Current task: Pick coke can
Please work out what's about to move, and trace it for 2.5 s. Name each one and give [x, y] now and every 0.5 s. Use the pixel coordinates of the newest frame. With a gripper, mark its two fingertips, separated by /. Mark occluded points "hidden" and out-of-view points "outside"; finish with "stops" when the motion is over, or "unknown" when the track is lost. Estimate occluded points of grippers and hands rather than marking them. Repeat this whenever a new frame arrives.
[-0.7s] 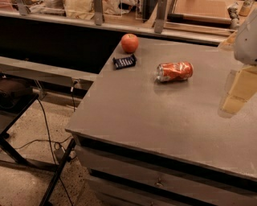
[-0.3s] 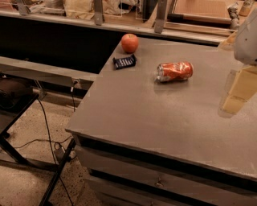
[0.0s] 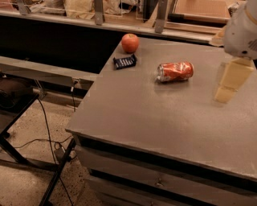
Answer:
robot gripper: [219, 105]/[210, 43] [201, 87]/[191, 36] [190, 83]/[181, 38] [182, 84]/[176, 44] [175, 87]/[171, 55] [171, 87]/[171, 65]

